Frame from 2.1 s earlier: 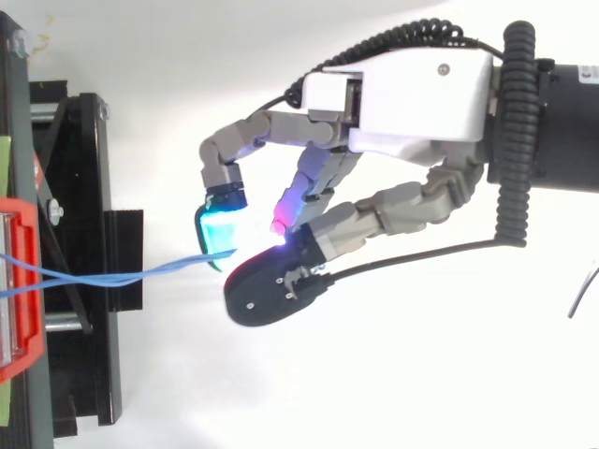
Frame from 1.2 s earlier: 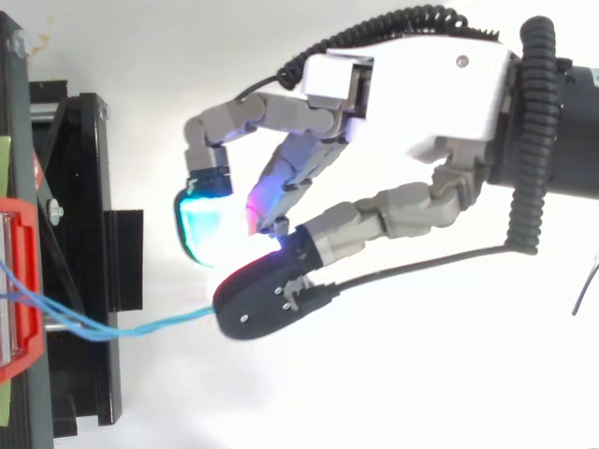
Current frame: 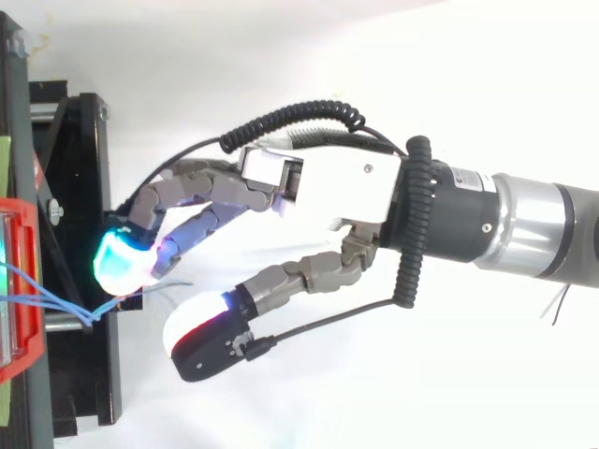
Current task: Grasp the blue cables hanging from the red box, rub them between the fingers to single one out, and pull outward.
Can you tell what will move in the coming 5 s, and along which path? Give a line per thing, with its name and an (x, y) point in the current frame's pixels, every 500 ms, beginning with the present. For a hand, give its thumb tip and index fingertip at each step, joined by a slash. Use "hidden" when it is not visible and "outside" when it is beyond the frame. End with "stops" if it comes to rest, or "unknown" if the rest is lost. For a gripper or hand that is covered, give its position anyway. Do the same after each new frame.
blue cables: (81, 311) (82, 310) (86, 317) (96, 336) (118, 348) (143, 341) (161, 335) (156, 334) (150, 332) (145, 331) (145, 313)
robot hand: (170, 343)/(116, 287) (151, 332)/(86, 264) (135, 348)/(79, 279) (133, 385)/(95, 327) (147, 412)/(127, 363) (172, 407)/(172, 364) (194, 398)/(208, 364) (197, 398)/(211, 365) (201, 398)/(214, 366) (204, 398)/(217, 367) (202, 375)/(220, 352)

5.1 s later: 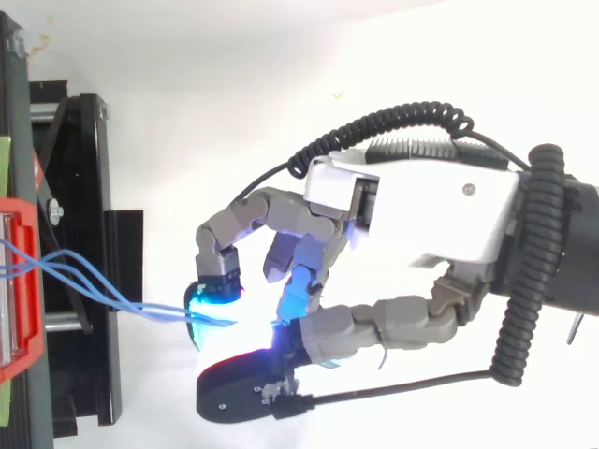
blue cables: (145, 311) (147, 295) (146, 277) (147, 261) (149, 246) (153, 224) (153, 222) (158, 242) (159, 248) (162, 258) (168, 276)
robot hand: (201, 372)/(220, 350) (216, 369)/(228, 337) (205, 333)/(223, 312) (204, 332)/(217, 296) (210, 333)/(218, 284) (222, 279)/(236, 259) (226, 250)/(244, 253) (253, 297)/(245, 264) (240, 291)/(247, 268) (236, 288)/(247, 271) (251, 314)/(251, 278)

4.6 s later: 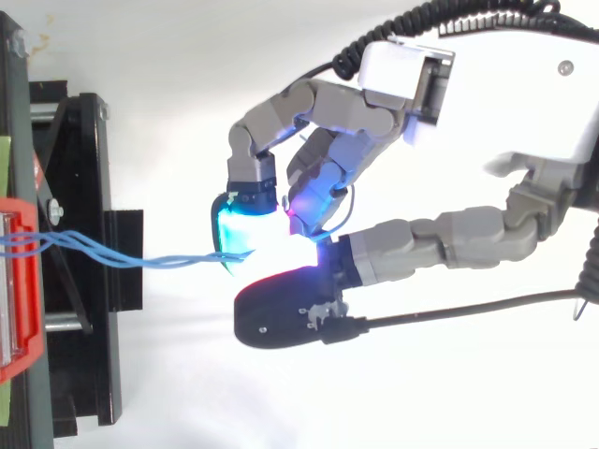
blue cables: (163, 262) (170, 282) (173, 281) (171, 274) (164, 264) (162, 269) (163, 289) (163, 293) (169, 282) (177, 275) (174, 283)
robot hand: (238, 290)/(247, 272) (256, 323)/(252, 280) (263, 327)/(249, 281) (260, 327)/(242, 281) (233, 294)/(238, 275) (226, 271)/(238, 273) (246, 305)/(237, 277) (251, 318)/(238, 281) (248, 321)/(244, 283) (244, 321)/(249, 285) (230, 301)/(250, 286)

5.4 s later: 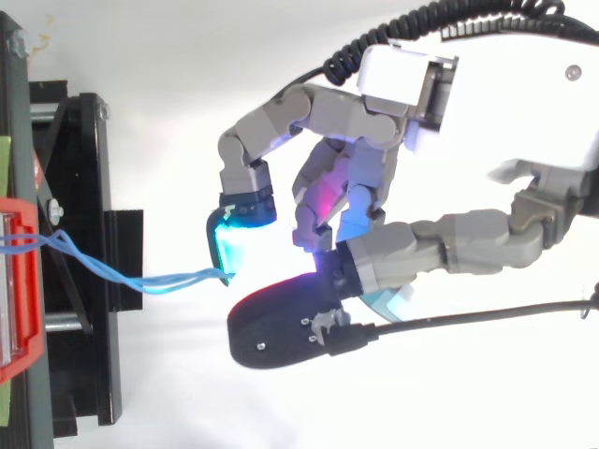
blue cables: (168, 283) (180, 278) (174, 282) (172, 284) (172, 282) (172, 280) (176, 283) (183, 277) (198, 249) (223, 209) (212, 204)
robot hand: (231, 305)/(250, 287) (218, 271)/(249, 285) (231, 306)/(256, 293) (241, 328)/(262, 299) (242, 323)/(265, 298) (243, 317)/(267, 298) (250, 316)/(270, 304) (283, 307)/(300, 304) (331, 268)/(350, 267) (385, 207)/(409, 202) (377, 199)/(402, 184)

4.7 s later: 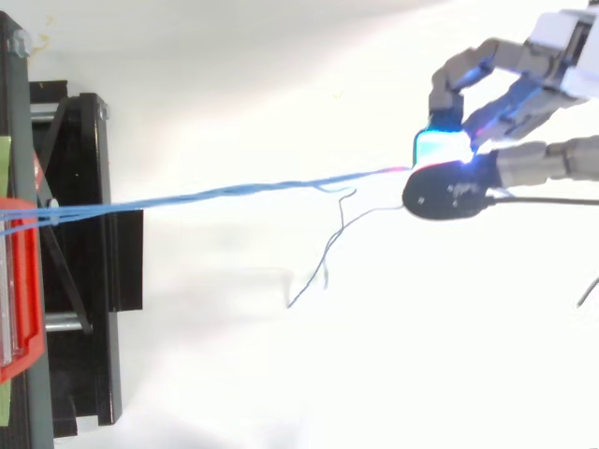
blue cables: (234, 192) (197, 211) (180, 280) (162, 349) (158, 364) stops
robot hand: (409, 181)/(435, 174) (356, 210)/(379, 190) (317, 276)/(320, 247) (277, 342)/(260, 305) (262, 355)/(250, 320) (252, 355)/(252, 324) (255, 351)/(259, 322) (261, 347)/(267, 318) stops

